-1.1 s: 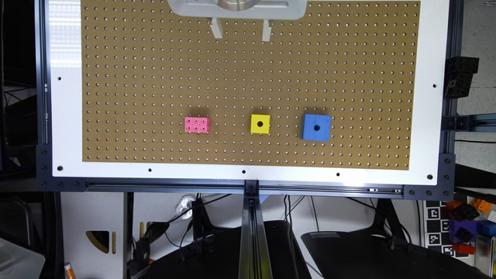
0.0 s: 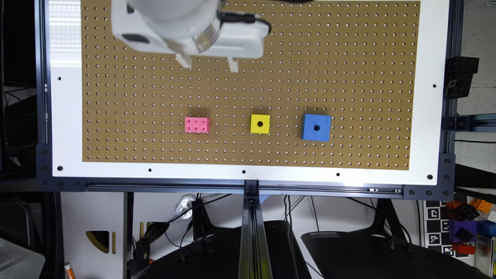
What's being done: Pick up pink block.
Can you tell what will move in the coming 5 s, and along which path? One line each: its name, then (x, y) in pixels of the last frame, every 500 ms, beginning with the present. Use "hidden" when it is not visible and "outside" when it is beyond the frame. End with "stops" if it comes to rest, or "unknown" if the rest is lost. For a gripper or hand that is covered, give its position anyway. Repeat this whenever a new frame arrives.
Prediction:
gripper: (210, 62) (192, 82) (177, 91) (170, 95) (173, 100) (183, 110) (186, 117) (193, 124) (196, 126) (197, 126) (193, 125)

